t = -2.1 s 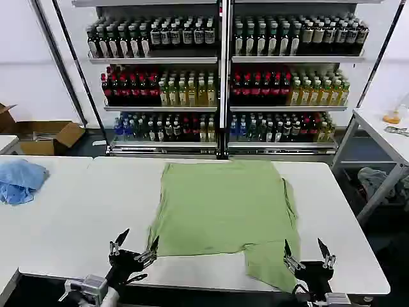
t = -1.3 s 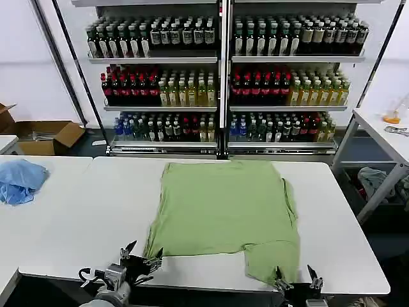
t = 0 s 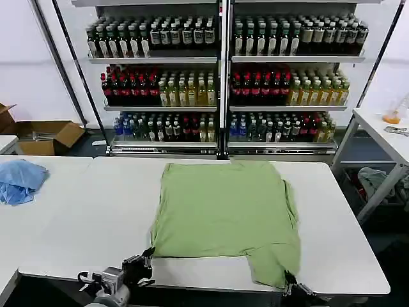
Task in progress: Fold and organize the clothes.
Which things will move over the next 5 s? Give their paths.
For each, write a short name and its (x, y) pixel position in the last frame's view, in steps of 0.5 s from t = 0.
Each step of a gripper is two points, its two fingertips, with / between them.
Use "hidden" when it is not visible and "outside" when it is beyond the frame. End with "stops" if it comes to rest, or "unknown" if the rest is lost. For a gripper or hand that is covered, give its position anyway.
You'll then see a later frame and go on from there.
green shirt: (229, 216) (228, 215) (228, 215) (227, 216) (227, 217) (227, 217) (227, 213) (226, 203) (226, 197) stops
robot's left gripper: (154, 245)/(155, 246) (151, 233)/(152, 233) (153, 234)/(154, 234) (154, 236)/(156, 236) (158, 237)/(159, 237) (160, 233)/(161, 234) (155, 226)/(156, 226) (156, 220)/(157, 220) (158, 210)/(159, 211) (153, 199)/(173, 206) (147, 202)/(167, 208)
robot's right gripper: (288, 262)/(288, 262) (300, 240)/(300, 240) (281, 261)/(307, 258) (273, 282)/(299, 279) (275, 289)/(275, 289) (275, 283)/(275, 283) (294, 242)/(294, 242) (295, 211)/(295, 211) (293, 196)/(293, 196) (276, 202)/(298, 197) (279, 207)/(301, 203)

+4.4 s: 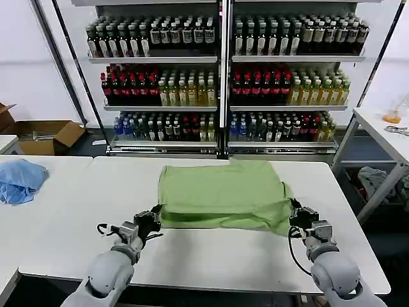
green shirt: (226, 198) (226, 198) (227, 198) (226, 198) (225, 199) (224, 208) (225, 221) (224, 224) stops
robot's left gripper: (157, 201)/(169, 204) (148, 201)/(168, 207) (153, 211)/(163, 214) (160, 217)/(160, 217) (159, 220)/(159, 220) (156, 230)/(157, 231) (140, 242)/(162, 249) (133, 227)/(156, 234) (143, 198)/(164, 203) (153, 182)/(172, 186) (154, 183)/(170, 185)
robot's right gripper: (282, 199)/(295, 197) (276, 204)/(298, 200) (282, 222)/(301, 219) (285, 225)/(285, 225) (284, 228)/(284, 228) (288, 244)/(288, 244) (282, 257)/(306, 252) (288, 228)/(314, 224) (273, 195)/(295, 193) (260, 178)/(279, 177) (255, 173)/(272, 171)

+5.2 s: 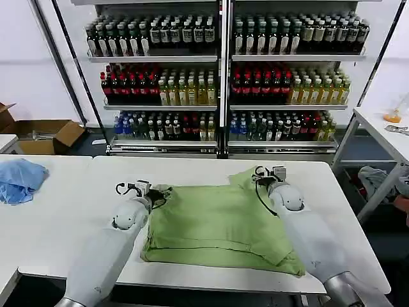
green shirt: (224, 224) (220, 224) (219, 223) (219, 222) (219, 224) (218, 233) (218, 236) (218, 236) (218, 236) (218, 236) (213, 236)
robot's left gripper: (162, 185)/(165, 185) (163, 188)/(164, 188) (162, 187)/(164, 187) (161, 181)/(162, 181) (157, 185)/(158, 185) (152, 206)/(154, 206) (142, 212)/(162, 217) (139, 216)/(161, 218) (138, 222)/(160, 223) (149, 228)/(149, 228) (145, 227)/(145, 227)
robot's right gripper: (253, 173)/(270, 172) (253, 178)/(253, 178) (253, 178)/(253, 178) (258, 170)/(258, 170) (270, 179)/(270, 179) (276, 206)/(276, 206) (268, 219)/(289, 218) (273, 227)/(295, 225) (274, 230)/(297, 229) (274, 229)/(297, 228) (276, 227)/(300, 226)

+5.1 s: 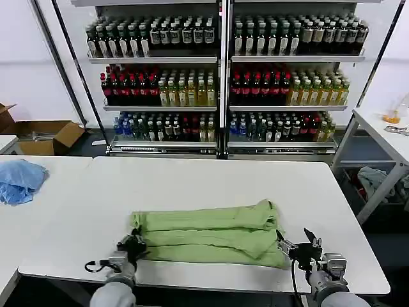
green shirt: (208, 235) (176, 233) (188, 232) (199, 232) (204, 233) (204, 233) (204, 233) (205, 233) (206, 233) (201, 230) (198, 225)
robot's left gripper: (139, 224)/(139, 224) (106, 208)/(107, 208) (148, 198)/(149, 198) (195, 202)/(195, 202) (216, 212)/(231, 206) (204, 209)/(220, 205) (164, 216)/(182, 213) (168, 221)/(178, 220) (176, 224)/(176, 224) (174, 217)/(174, 217) (142, 196)/(142, 195)
robot's right gripper: (276, 227)/(300, 226) (277, 225)/(300, 224) (277, 223)/(301, 222) (280, 221)/(304, 220) (280, 220)/(303, 219) (279, 219)/(302, 218) (279, 219)/(302, 218) (280, 219)/(303, 218) (279, 219)/(303, 219) (280, 220)/(304, 219) (281, 217)/(305, 216)

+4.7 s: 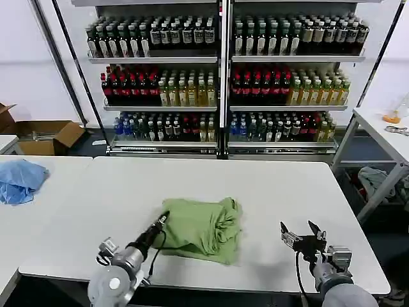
green shirt: (199, 228) (198, 223) (197, 217) (197, 212) (211, 215) (212, 215) (212, 215) (211, 214) (217, 208) (222, 207) (222, 207)
robot's left gripper: (169, 211)/(169, 210) (117, 178)/(117, 177) (167, 193)/(168, 193) (230, 213)/(233, 214) (248, 213)/(269, 220) (216, 208)/(237, 211) (169, 213)/(190, 212) (157, 216)/(178, 214) (156, 217)/(177, 215) (157, 213)/(178, 212) (152, 207)/(174, 208)
robot's right gripper: (281, 219)/(305, 218) (281, 216)/(304, 215) (283, 217)/(307, 216) (289, 219)/(314, 219) (288, 223)/(313, 224) (267, 222)/(290, 225) (245, 220)/(246, 220) (241, 217)/(241, 217) (247, 201)/(247, 201) (249, 192)/(269, 189) (273, 204)/(297, 203)

